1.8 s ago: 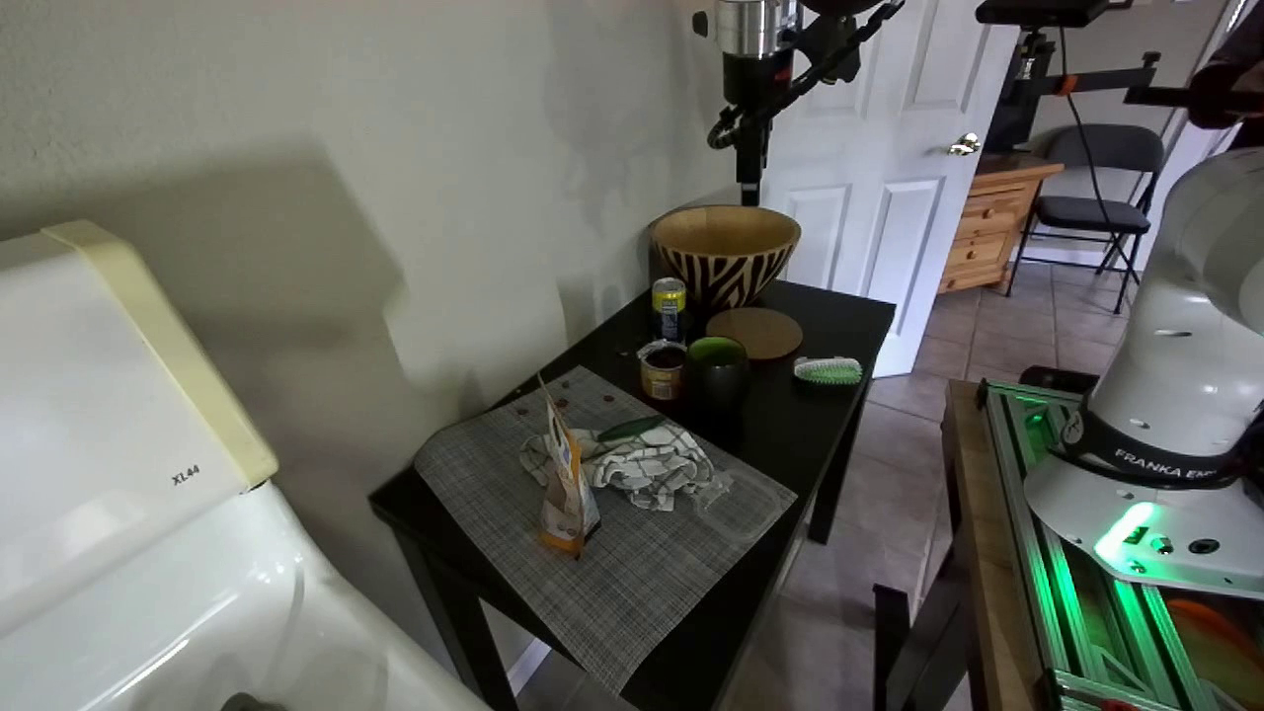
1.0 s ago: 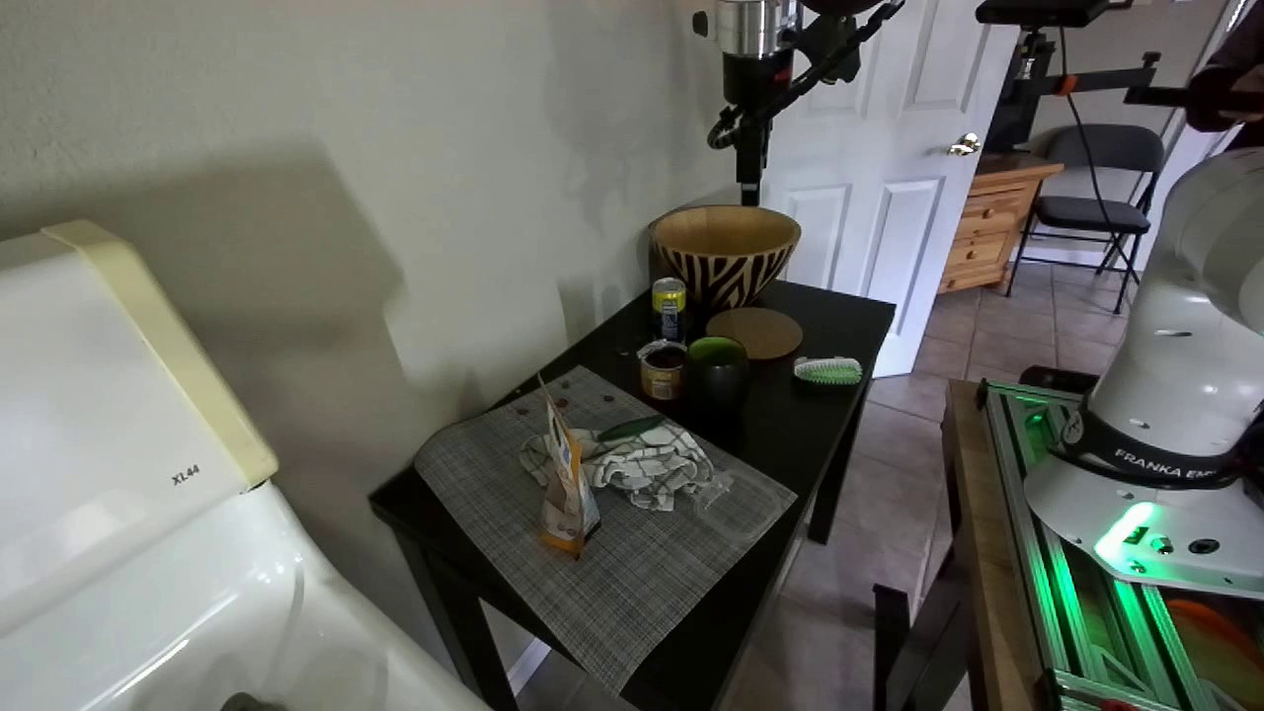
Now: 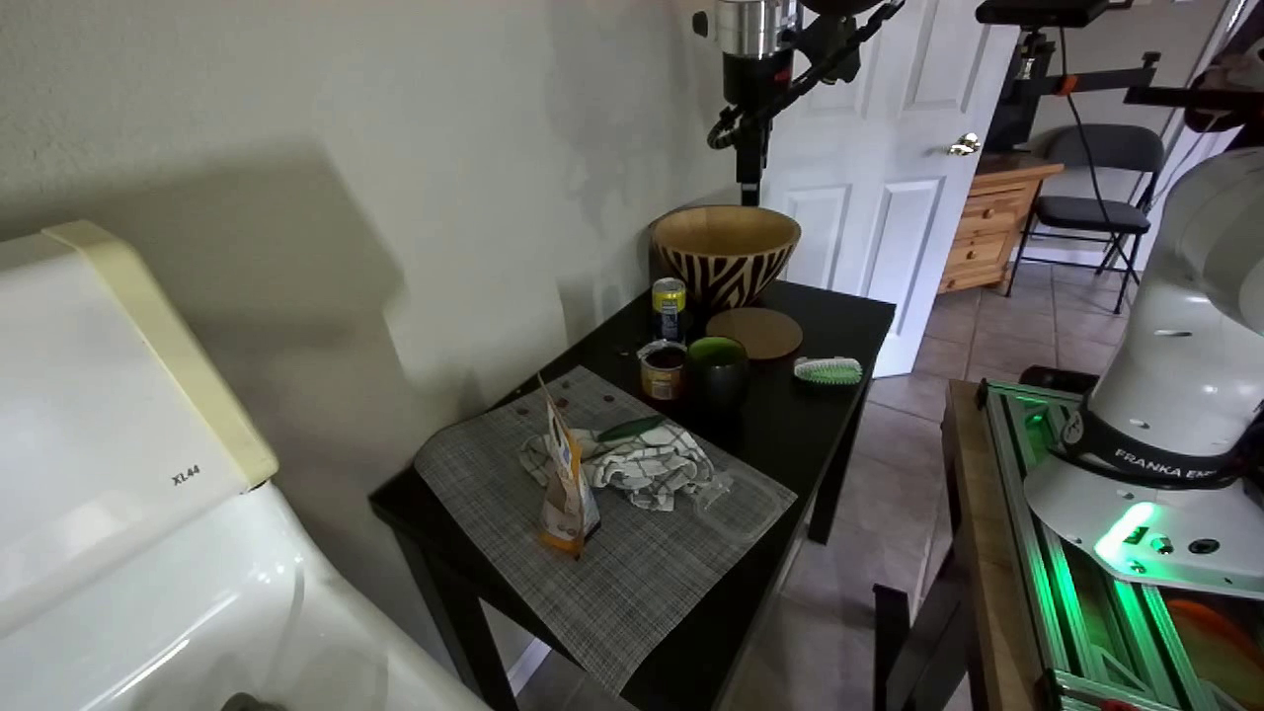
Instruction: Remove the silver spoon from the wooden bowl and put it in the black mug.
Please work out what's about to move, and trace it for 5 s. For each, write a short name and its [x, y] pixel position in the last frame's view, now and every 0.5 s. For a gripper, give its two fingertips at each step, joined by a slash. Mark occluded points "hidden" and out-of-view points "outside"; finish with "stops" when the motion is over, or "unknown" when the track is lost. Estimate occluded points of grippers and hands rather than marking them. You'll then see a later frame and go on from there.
gripper: [758, 167]/[751, 203] [756, 169]/[747, 202] [755, 169]/[746, 201] [755, 169]/[746, 201] [755, 169]/[746, 201] [755, 169]/[746, 201] [755, 169]/[746, 201] [755, 169]/[746, 201] [755, 169]/[746, 201] [755, 171]/[744, 202] [729, 158]/[702, 169]

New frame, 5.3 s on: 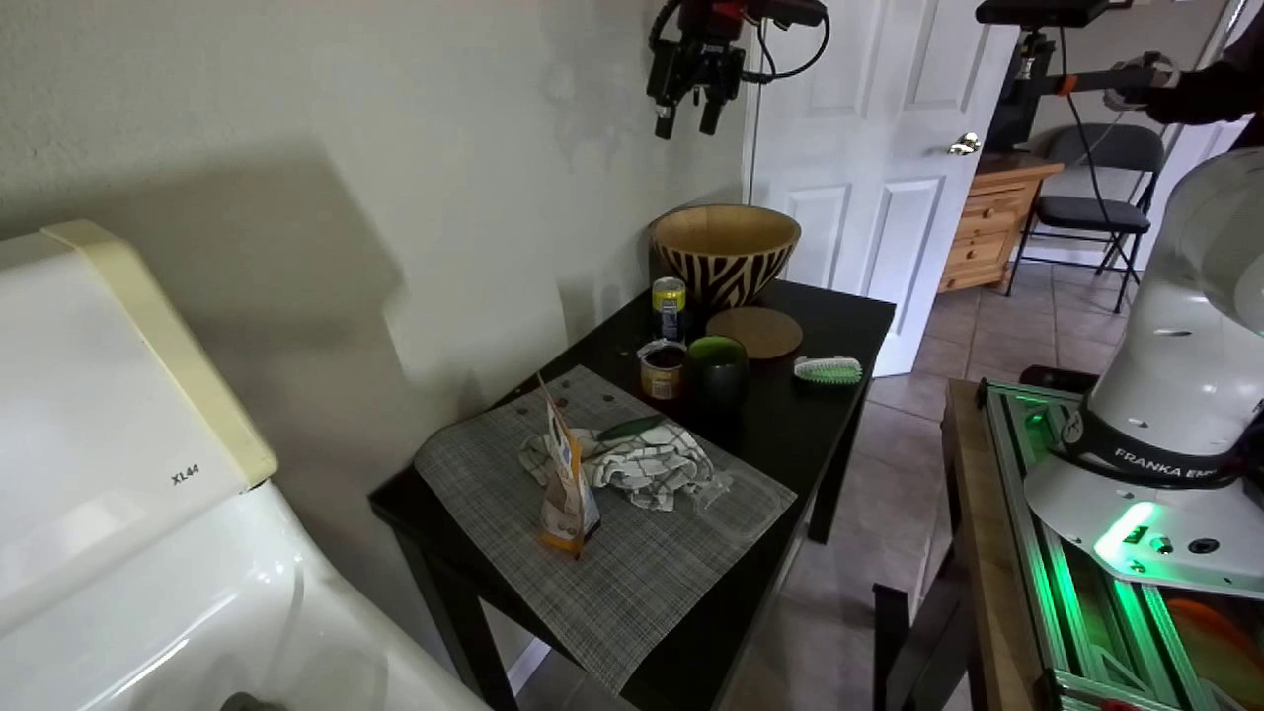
gripper: [706, 134]/[666, 139] [706, 123]/[658, 124] [747, 132]/[699, 136] [762, 145]/[715, 151] [759, 168]/[714, 176] [768, 203]/[725, 212] [764, 226]/[723, 236] [752, 238]/[712, 251] [748, 237]/[709, 251] [755, 253]/[715, 262] [737, 267]/[700, 271]

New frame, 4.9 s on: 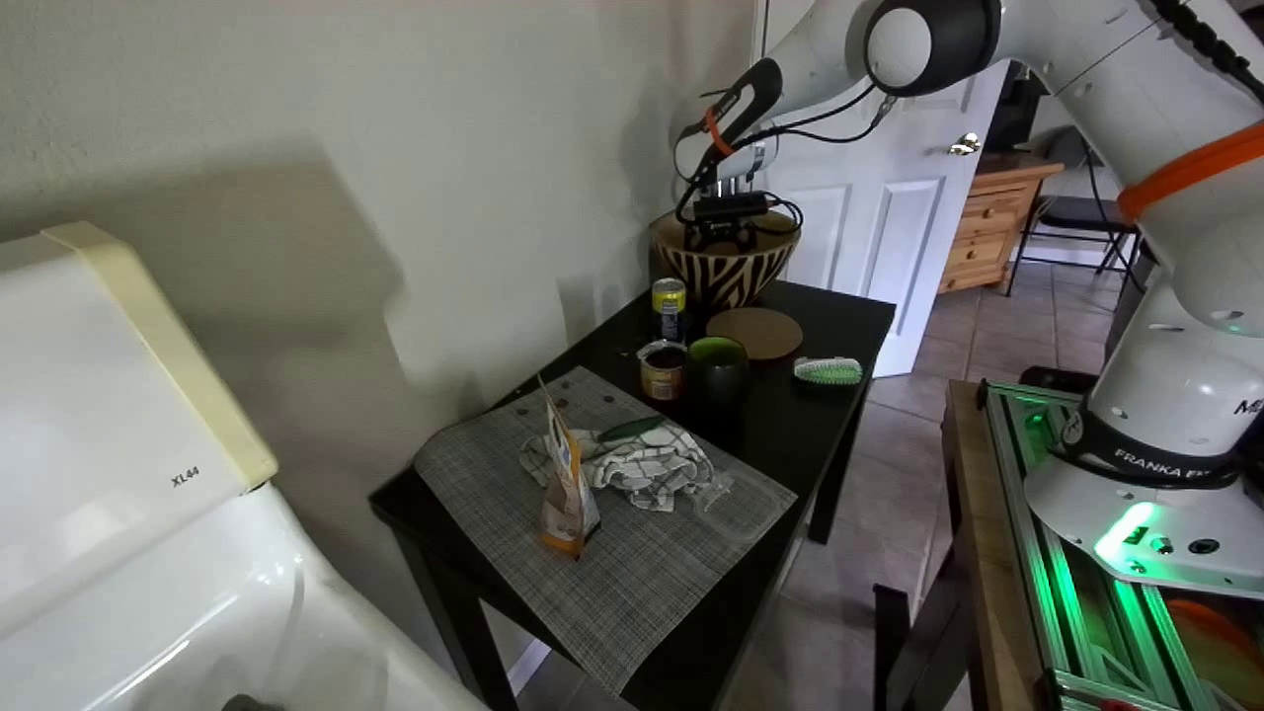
silver spoon: hidden hidden hidden hidden hidden hidden hidden hidden [729, 234] [753, 220] [803, 223]
gripper: [741, 266]/[703, 271] [727, 274]/[693, 276] [724, 276]/[701, 277] [733, 276]/[708, 278] [736, 277]/[716, 278] [729, 286]/[726, 286] [733, 281]/[729, 281] [741, 254]/[737, 254] [724, 229]/[720, 229] [750, 224]/[746, 224] [806, 230]/[803, 230]

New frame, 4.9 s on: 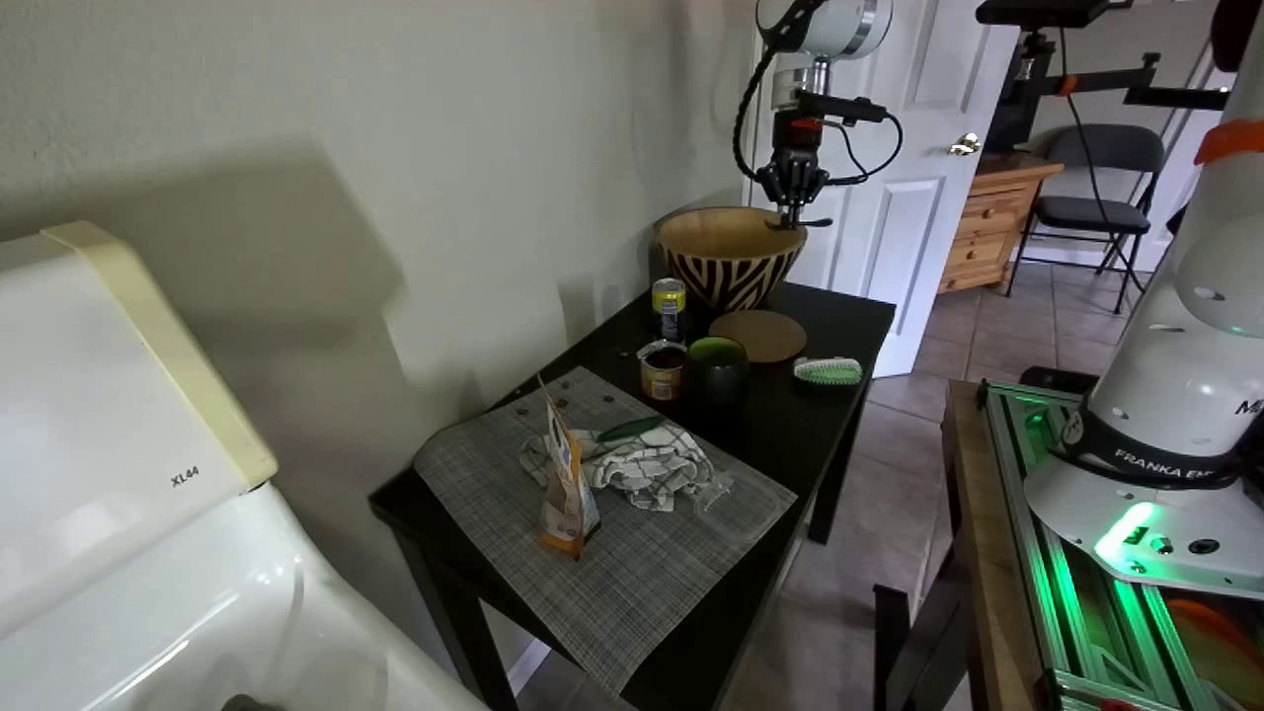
silver spoon: [798, 223] [818, 223] [801, 282] [779, 292] [778, 296] [746, 304] [731, 324] [722, 337] [717, 348] stops
gripper: [793, 230]/[789, 230] [814, 230]/[811, 231] [798, 292]/[794, 292] [772, 304]/[767, 304] [780, 306]/[776, 306] [751, 314]/[746, 314] [742, 333]/[738, 333] [729, 343]/[724, 343] [725, 351]/[716, 352] [742, 341]/[702, 346] [795, 287]/[750, 294]

